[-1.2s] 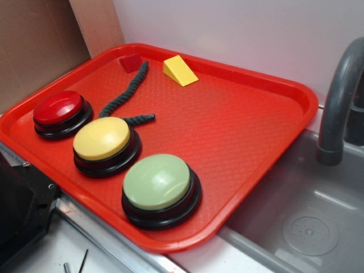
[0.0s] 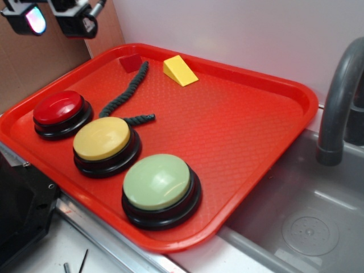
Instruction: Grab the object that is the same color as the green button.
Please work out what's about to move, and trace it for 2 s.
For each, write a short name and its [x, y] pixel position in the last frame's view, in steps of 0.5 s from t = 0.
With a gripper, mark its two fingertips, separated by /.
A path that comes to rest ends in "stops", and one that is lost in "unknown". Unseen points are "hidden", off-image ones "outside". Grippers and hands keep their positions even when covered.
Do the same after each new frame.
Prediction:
dark green rope: [123, 99] [123, 99] [123, 99] [118, 99] [114, 98]
robot's right gripper: [41, 34]/[83, 36] [77, 60]/[115, 62] [98, 92]/[133, 95] [114, 96]/[140, 99] [117, 99]/[128, 100]

